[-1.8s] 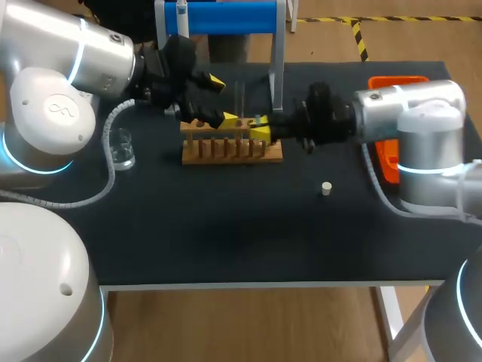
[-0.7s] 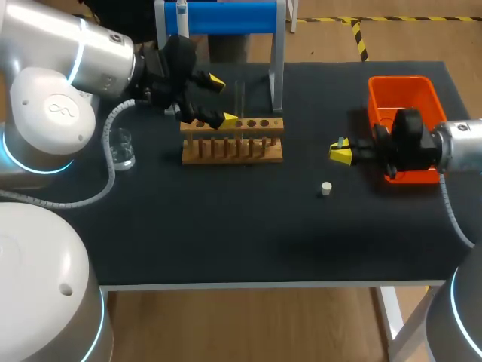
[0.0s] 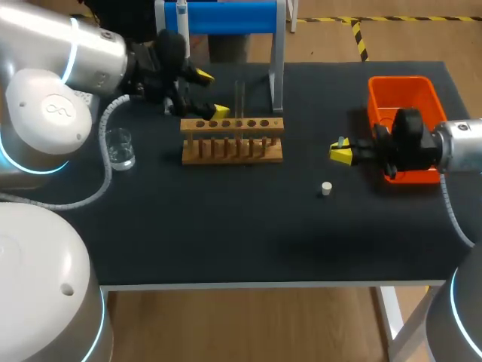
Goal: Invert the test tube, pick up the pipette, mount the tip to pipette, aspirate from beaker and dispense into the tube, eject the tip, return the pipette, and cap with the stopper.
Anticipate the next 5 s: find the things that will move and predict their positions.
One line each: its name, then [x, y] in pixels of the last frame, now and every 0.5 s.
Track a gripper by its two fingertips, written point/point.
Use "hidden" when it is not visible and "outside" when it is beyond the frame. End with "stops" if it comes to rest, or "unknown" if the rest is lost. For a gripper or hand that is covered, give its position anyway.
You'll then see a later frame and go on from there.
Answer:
robot's left gripper: [210, 82]/[225, 109] [152, 63]/[180, 81] [143, 53]/[177, 66] [148, 42]/[185, 51] [152, 37]/[190, 42] [155, 32]/[193, 35] [160, 27]/[196, 31] [165, 23]/[196, 26] [168, 19]/[194, 21] [174, 17]/[189, 18] [175, 17]/[189, 19]

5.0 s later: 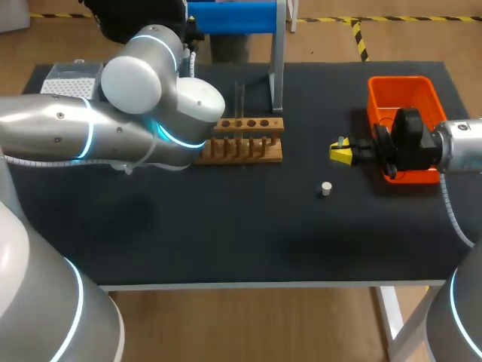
white and blue pipette: [183, 38] [183, 38] [183, 38] hidden hidden hidden [170, 24] [176, 30] [197, 44] [218, 42] [238, 40]
robot's left gripper: [175, 17]/[189, 19] [175, 17]/[189, 18] [176, 18]/[189, 19] [177, 16]/[187, 17] [179, 3]/[189, 4] outside outside/[179, 3] [181, 8]/[188, 13] [203, 22]/[208, 29] [227, 30]/[231, 38] [254, 23]/[259, 31]

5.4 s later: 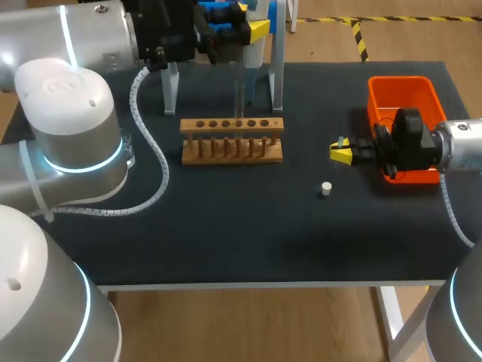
white and blue pipette: [255, 39] [260, 38] stops
translucent blue pipette tip: [338, 151] [338, 151] [338, 151] [338, 151] [338, 150] [338, 149] [323, 144] [315, 143] [314, 144] [308, 140] [295, 133]
robot's left gripper: [264, 13]/[269, 22] [272, 9]/[276, 18] [275, 12]/[279, 20] stops
robot's right gripper: [328, 153]/[328, 151] [328, 153]/[328, 151] [328, 153]/[328, 151] [328, 153]/[328, 151] [328, 153]/[328, 151] [328, 151]/[328, 149] [311, 145]/[310, 143] [305, 146]/[304, 144] [304, 147]/[303, 145] [301, 142]/[300, 140] [285, 134]/[285, 132]

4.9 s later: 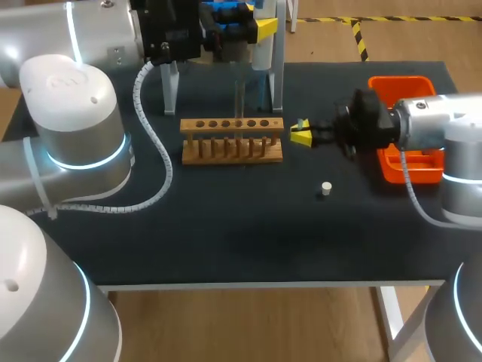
translucent blue pipette tip: [298, 133] [283, 133] [270, 132] [265, 131] [263, 131] [261, 129] [260, 127] stops
robot's right gripper: [288, 136]/[288, 134] [268, 132]/[267, 131] [258, 135]/[258, 133] [254, 135]/[254, 133] [252, 136]/[252, 134] [251, 134]/[250, 132] [249, 131]/[249, 129] stops

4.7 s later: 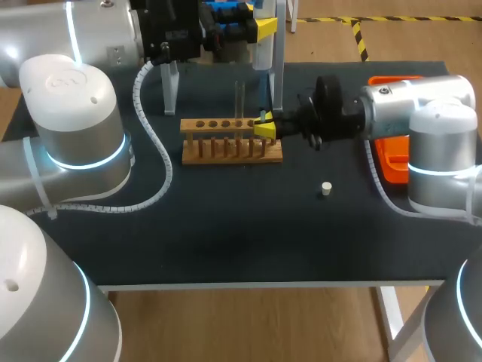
white and blue pipette: [264, 41] [263, 41] [263, 41] [263, 41] [263, 40] [263, 40] [263, 40] [263, 40] [263, 36] [263, 32] [264, 29]
translucent blue pipette tip: [262, 124] [259, 124] [259, 125] [259, 126] [260, 125] [261, 124] [260, 123] [259, 122] [258, 116] [258, 108] [257, 104]
robot's right gripper: [252, 129]/[251, 127] [249, 128]/[248, 126] [249, 128]/[248, 126] [249, 131]/[248, 129] [249, 128]/[249, 127] [250, 127]/[250, 125] [250, 126]/[250, 125] [248, 126]/[247, 124] [245, 123]/[245, 121] [245, 115]/[245, 113] [247, 106]/[246, 100]

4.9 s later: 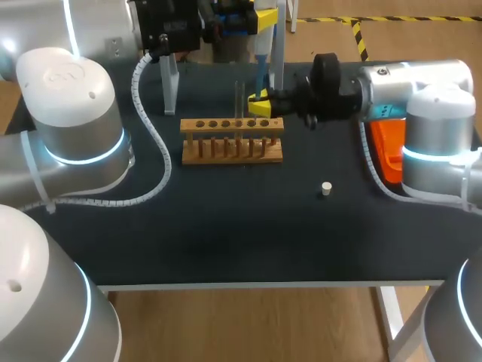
white and blue pipette: [264, 29] [263, 32] [263, 36] [244, 37] [220, 39] [170, 49] [119, 66] [97, 71] [93, 68] stops
translucent blue pipette tip: [258, 103] [257, 107] [256, 112] [238, 114] [216, 116] [173, 125] [133, 136] [114, 137] [111, 132] stops
robot's left gripper: [272, 5]/[277, 13] [272, 12]/[276, 20] [271, 12]/[276, 20] [271, 12]/[276, 20] [243, 14]/[249, 22] [170, 29]/[177, 35] [119, 51]/[125, 58] [92, 54]/[99, 61] [94, 49]/[100, 56] stops
robot's right gripper: [246, 106]/[245, 103] [278, 130]/[272, 104] [327, 166]/[318, 131] [333, 170]/[325, 135] stops

